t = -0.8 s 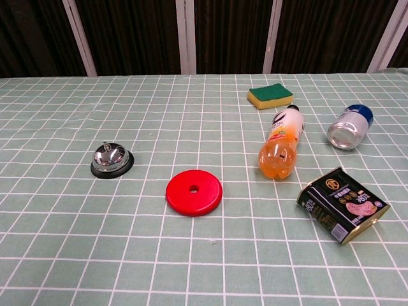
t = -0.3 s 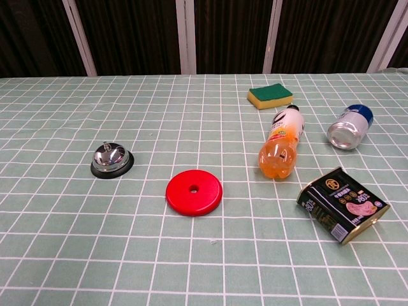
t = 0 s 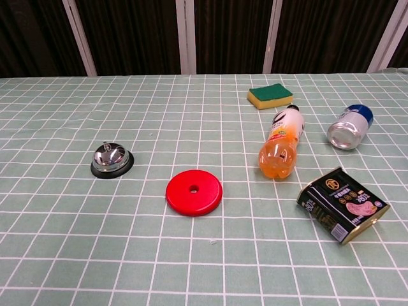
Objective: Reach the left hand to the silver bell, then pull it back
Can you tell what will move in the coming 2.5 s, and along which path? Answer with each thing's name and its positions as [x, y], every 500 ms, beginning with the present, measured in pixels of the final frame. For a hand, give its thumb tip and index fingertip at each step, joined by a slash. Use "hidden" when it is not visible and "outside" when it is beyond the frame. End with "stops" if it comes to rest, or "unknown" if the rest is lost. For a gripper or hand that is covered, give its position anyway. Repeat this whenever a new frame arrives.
silver robot hand with orange fingertips: outside outside [69, 168]/[105, 129] [76, 180]/[110, 140] [73, 150]/[108, 79] outside

